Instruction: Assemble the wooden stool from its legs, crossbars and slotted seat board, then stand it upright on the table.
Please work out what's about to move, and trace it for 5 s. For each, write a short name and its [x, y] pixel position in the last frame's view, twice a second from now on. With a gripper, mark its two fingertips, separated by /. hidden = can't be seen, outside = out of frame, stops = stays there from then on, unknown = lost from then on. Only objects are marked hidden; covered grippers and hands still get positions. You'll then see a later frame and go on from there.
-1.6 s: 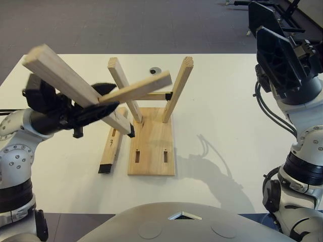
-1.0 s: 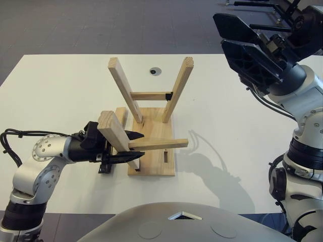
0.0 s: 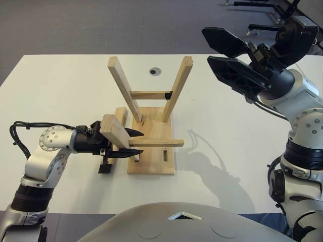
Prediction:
slotted wooden seat board: [151, 139] [154, 141] [156, 142] stops
wooden leg marked 1: [126, 91] [129, 91] [132, 92] stops
wooden leg marked 2: [177, 90] [180, 91] [183, 93] stops
wooden crossbar with black tape: [151, 95] [154, 96] [157, 97] [159, 98] stops
wooden leg marked 4: [120, 138] [120, 143] [121, 147] [121, 151] stops
plain wooden crossbar: [156, 143] [158, 147] [159, 151] [160, 155] stops
wooden leg marked 3: [113, 140] [113, 140] [113, 140] [113, 139] [111, 137] [110, 135] [100, 121] [77, 87] [121, 76] [165, 65] [178, 59]
left gripper: [144, 134]/[144, 151] [139, 136]/[139, 160] [134, 138]/[135, 169] [127, 140]/[130, 175] [116, 142]/[122, 165] [105, 145]/[114, 156] [89, 132]/[102, 134] [67, 95]/[84, 94] [104, 92]/[118, 99] [142, 88]/[153, 104] [154, 86]/[165, 105]
right gripper: [202, 30]/[208, 57] [201, 30]/[206, 59] [201, 30]/[203, 60] [200, 32]/[201, 62] [199, 37]/[198, 67] [198, 43]/[196, 72] [200, 42]/[196, 71] [204, 32]/[201, 59] [187, 31]/[188, 60] [169, 31]/[175, 60] [161, 34]/[166, 55]

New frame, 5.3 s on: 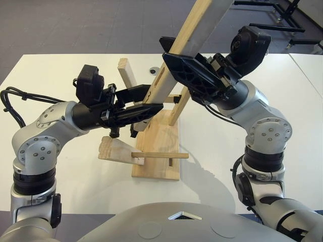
slotted wooden seat board: [157, 143] [157, 143] [157, 143] [158, 141] [158, 140] [158, 140] [157, 139] [155, 137] [152, 136] [151, 135] [149, 135]
wooden leg marked 1: [134, 93] [134, 93] [134, 93] [130, 93] [128, 93] [128, 93] [128, 92] [128, 90] [128, 87] [128, 86] [127, 85]
wooden leg marked 2: [186, 94] [186, 94] [185, 94] [180, 90] [177, 87] [177, 87] [178, 87] [178, 87] [178, 87] [177, 87] [176, 86]
wooden crossbar with black tape: [159, 98] [159, 98] [159, 98] [155, 96] [152, 94] [152, 94] [153, 94] [153, 93] [153, 92] [152, 91] [150, 90]
wooden leg marked 4: [120, 151] [120, 151] [120, 151] [126, 152] [130, 152] [130, 151] [129, 146] [123, 141] [119, 138] [116, 137] [114, 137]
plain wooden crossbar: [160, 155] [160, 155] [160, 155] [164, 151] [167, 148] [167, 148] [165, 144] [159, 142] [154, 141] [152, 141] [149, 141]
wooden leg marked 3: [177, 59] [219, 80] [213, 91] [193, 83] [225, 89] [224, 123] [219, 127] [209, 130] [200, 132] [195, 134] [190, 136]
left gripper: [153, 86]/[164, 106] [127, 67]/[140, 93] [123, 66]/[137, 94] [130, 71]/[145, 101] [116, 58]/[131, 92] [135, 109]/[146, 151] [129, 106]/[143, 139] [124, 104]/[136, 134] [121, 102]/[131, 130] [121, 100]/[132, 128] [122, 99]/[133, 127]
right gripper: [160, 38]/[163, 54] [203, 64]/[205, 80] [201, 79]/[199, 94] [184, 72]/[179, 87] [213, 77]/[210, 92] [209, 111]/[210, 127] [205, 114]/[207, 131] [197, 117]/[198, 133] [189, 120]/[189, 137] [182, 124]/[183, 142] [176, 127]/[176, 145]

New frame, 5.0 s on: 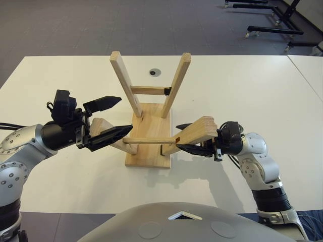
slotted wooden seat board: [149, 135] [147, 132] [146, 131] [147, 126] [150, 124] [156, 127] [156, 128] [156, 128] [155, 127] [152, 126] [151, 127]
wooden leg marked 1: [127, 85] [123, 84] [121, 83] [124, 77] [130, 74] [137, 78] [137, 79] [137, 79] [137, 77] [141, 74] [143, 73]
wooden leg marked 2: [176, 86] [172, 84] [170, 82] [172, 79] [178, 77] [185, 80] [185, 81] [185, 81] [185, 81] [187, 84] [188, 87]
wooden crossbar with black tape: [150, 90] [147, 89] [145, 87] [148, 83] [154, 81] [160, 84] [160, 85] [160, 85] [160, 84] [163, 83] [164, 84]
wooden leg marked 4: [114, 137] [112, 135] [112, 133] [116, 124] [121, 118] [124, 122] [124, 123] [124, 123] [123, 120] [114, 113] [108, 112]
plain wooden crossbar: [149, 141] [147, 139] [145, 136] [148, 129] [152, 125] [155, 129] [155, 130] [155, 130] [154, 129] [144, 128] [137, 128]
wooden leg marked 3: [190, 136] [184, 134] [179, 130] [182, 125] [185, 122] [189, 124] [189, 126] [189, 126] [188, 127] [174, 132] [166, 135]
left gripper: [122, 99]/[133, 127] [124, 100]/[136, 128] [123, 97]/[136, 124] [132, 95]/[145, 122] [139, 96]/[152, 122] [140, 102]/[152, 127] [123, 83]/[136, 117] [122, 46]/[136, 86] [143, 35]/[157, 72] [140, 64]/[150, 85] [83, 31]/[94, 46]
right gripper: [176, 127]/[176, 145] [170, 125]/[170, 144] [165, 123]/[165, 141] [167, 118]/[168, 135] [167, 113]/[167, 132] [174, 106]/[175, 138] [216, 56]/[232, 118] [210, 41]/[235, 120] [169, 77]/[191, 152] [207, 42]/[229, 100] [196, 35]/[212, 96]

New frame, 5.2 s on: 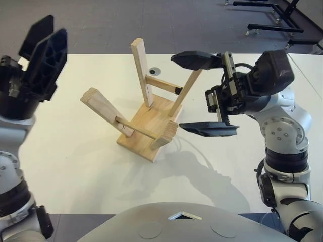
slotted wooden seat board: [150, 127] [151, 127] [157, 131] [157, 131] [158, 129] [153, 126] [151, 123] [149, 121] [149, 120] [146, 124] [149, 143]
wooden leg marked 1: [143, 73] [143, 74] [141, 79] [141, 79] [140, 79] [134, 77] [132, 74] [132, 72] [132, 70] [129, 72] [156, 88]
wooden leg marked 2: [188, 87] [189, 87] [190, 84] [190, 84] [188, 83] [181, 79] [180, 77] [178, 76] [179, 75] [176, 79] [194, 119]
wooden crossbar with black tape: [164, 85] [165, 85] [164, 87] [164, 87] [163, 85] [157, 83] [155, 80] [154, 79] [154, 77] [151, 81] [170, 108]
wooden leg marked 4: [107, 111] [110, 112] [122, 125] [122, 125] [125, 125] [121, 122] [117, 118] [115, 112] [114, 112] [108, 114] [104, 115]
plain wooden crossbar: [136, 128] [139, 128] [155, 135] [155, 135] [157, 133] [152, 129] [148, 126] [146, 122] [145, 122] [138, 126] [123, 141]
wooden leg marked 3: [165, 135] [168, 135] [191, 137] [191, 136] [193, 132] [187, 129] [181, 126] [176, 122] [176, 122] [170, 128] [134, 165]
left gripper: [52, 15]/[66, 29] [86, 87]/[105, 108] [106, 94]/[125, 112] [100, 67]/[122, 93] [106, 67]/[128, 95] [111, 71]/[131, 98] [112, 80]/[132, 104] [114, 83]/[134, 107] [109, 79]/[131, 102] [105, 73]/[127, 96] [93, 72]/[116, 94]
right gripper: [171, 58]/[179, 125] [169, 72]/[175, 133] [201, 40]/[204, 109] [196, 61]/[210, 134] [216, 30]/[241, 132] [169, 95]/[182, 157] [153, 75]/[166, 132] [170, 63]/[168, 111] [223, 22]/[198, 42] [206, 27]/[186, 48] [188, 58]/[185, 93]

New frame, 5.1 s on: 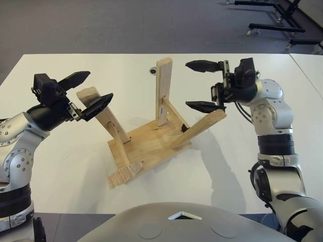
slotted wooden seat board: [150, 148] [151, 149] [152, 148] [153, 142] [153, 142] [154, 142] [155, 142] [156, 143] [159, 154] [164, 172] [169, 189]
wooden leg marked 1: [163, 92] [166, 95] [150, 99] [122, 98] [122, 98] [122, 99] [123, 99] [125, 100] [125, 108] [131, 128] [138, 147]
wooden leg marked 2: [198, 129] [199, 135] [198, 143] [195, 144] [195, 144] [196, 143] [199, 142] [201, 139] [202, 138] [206, 142] [209, 145]
wooden crossbar with black tape: [176, 114] [177, 118] [181, 124] [184, 123] [184, 123] [185, 123] [186, 122] [187, 121] [188, 125] [192, 136] [197, 146]
wooden leg marked 4: [104, 115] [105, 115] [107, 127] [108, 145] [108, 145] [109, 145] [113, 147] [116, 146] [114, 144] [124, 142] [134, 140]
plain wooden crossbar: [120, 145] [119, 146] [118, 139] [121, 125] [121, 125] [121, 125] [123, 126] [126, 127] [125, 130] [131, 137] [136, 144]
wooden leg marked 3: [125, 174] [121, 176] [144, 146] [185, 98] [185, 98] [185, 98] [185, 96] [186, 96] [185, 105] [189, 128] [193, 151]
left gripper: [90, 72]/[113, 94] [76, 77]/[98, 101] [108, 105]/[126, 127] [95, 103]/[114, 125] [80, 129]/[97, 152] [113, 135]/[123, 163] [124, 139]/[132, 160] [129, 146]/[136, 158] [128, 153]/[133, 167] [126, 162]/[129, 182] [123, 170]/[124, 197]
right gripper: [185, 65]/[186, 103] [194, 70]/[190, 107] [185, 77]/[182, 115] [200, 86]/[196, 118] [218, 111]/[213, 138] [195, 134]/[190, 164] [185, 141]/[179, 158] [185, 143]/[179, 155] [189, 149]/[184, 160] [201, 152]/[198, 160] [214, 154]/[213, 159]

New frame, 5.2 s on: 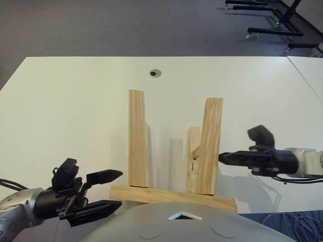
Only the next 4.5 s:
slotted wooden seat board: [171, 197] [171, 197] [164, 184] [152, 158] [148, 151] [149, 139] [153, 135] [152, 136] [150, 138] [153, 140]
wooden leg marked 1: [140, 155] [140, 155] [136, 150] [139, 128] [139, 121] [131, 116] [133, 113] [133, 113] [132, 115] [132, 117]
wooden leg marked 2: [210, 146] [209, 146] [199, 135] [195, 122] [193, 117] [183, 98] [184, 93] stops
wooden crossbar with black tape: [199, 151] [199, 151] [191, 142] [188, 131] [186, 126] [179, 109] stops
wooden leg marked 4: [138, 139] [138, 139] [130, 131] [134, 103] [134, 96] [125, 90] [127, 88] [127, 88] [125, 89] [125, 92]
plain wooden crossbar: [139, 147] [139, 147] [132, 139] [137, 116] [137, 109] [128, 103] [129, 100] [129, 101] [129, 102] [128, 105]
wooden leg marked 3: [194, 161] [194, 161] [188, 152] [182, 142] [180, 138] [176, 122] [178, 118] stops
left gripper: [123, 173]/[122, 203] [111, 171]/[118, 206] [126, 159]/[134, 191] [115, 133]/[129, 159] [113, 128]/[128, 153] [116, 128]/[131, 152] [111, 121]/[126, 145] [114, 126]/[127, 144] [120, 132]/[129, 146] [122, 136]/[128, 147]
right gripper: [219, 155]/[219, 159] [225, 154]/[232, 174] [200, 166]/[202, 191] [193, 162]/[194, 186] [194, 128]/[187, 144] [184, 101]/[177, 119] [196, 110]/[191, 127] [195, 126]/[193, 142] [191, 137]/[191, 154] [189, 139]/[187, 151]

